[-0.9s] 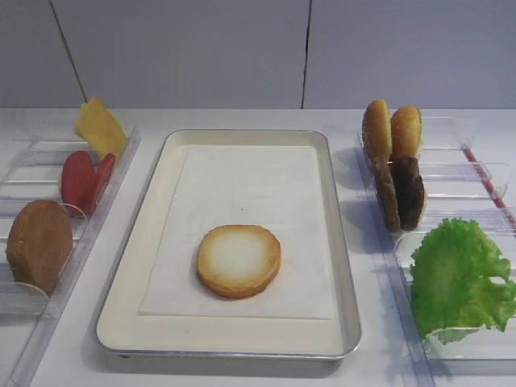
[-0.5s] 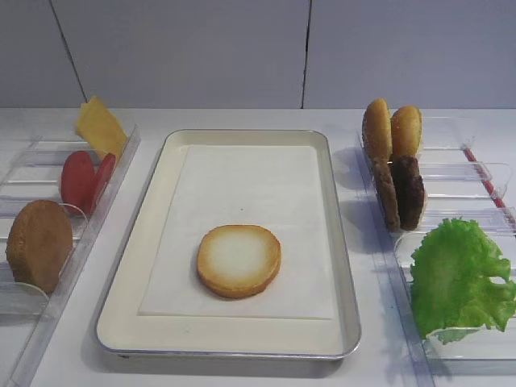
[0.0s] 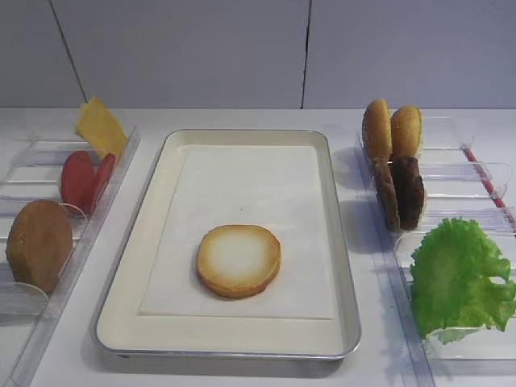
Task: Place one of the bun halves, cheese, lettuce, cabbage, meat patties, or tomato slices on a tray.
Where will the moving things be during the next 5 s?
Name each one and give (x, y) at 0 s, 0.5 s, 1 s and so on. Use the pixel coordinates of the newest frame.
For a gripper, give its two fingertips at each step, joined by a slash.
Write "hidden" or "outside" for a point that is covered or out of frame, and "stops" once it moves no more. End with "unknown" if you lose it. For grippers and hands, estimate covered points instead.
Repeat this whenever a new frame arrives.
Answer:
green lettuce leaf: (447, 278) (447, 278) (447, 278) (447, 278) (447, 278) (442, 270) (424, 241) (405, 212) (296, 210) (207, 219) (209, 235)
robot's right gripper: outside outside (451, 264)/(504, 276) (424, 265)/(474, 275) (424, 267)/(472, 275) (424, 266)/(473, 274) (453, 266)/(462, 267) (443, 194)/(448, 195) (279, 184)/(284, 185) (212, 193)/(215, 194) (226, 223)/(230, 223)

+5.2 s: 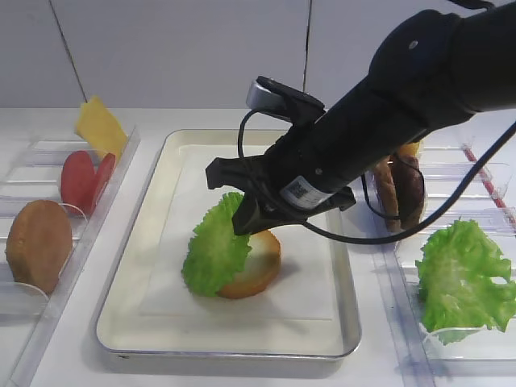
green lettuce leaf: (218, 245) (232, 248) (237, 252) (239, 253) stops
robot's right gripper: (238, 227)/(242, 227) (261, 233)/(264, 233) (255, 233)/(273, 233) (257, 220)/(292, 215) (290, 210)/(327, 199) (314, 136)/(356, 127) outside outside stops

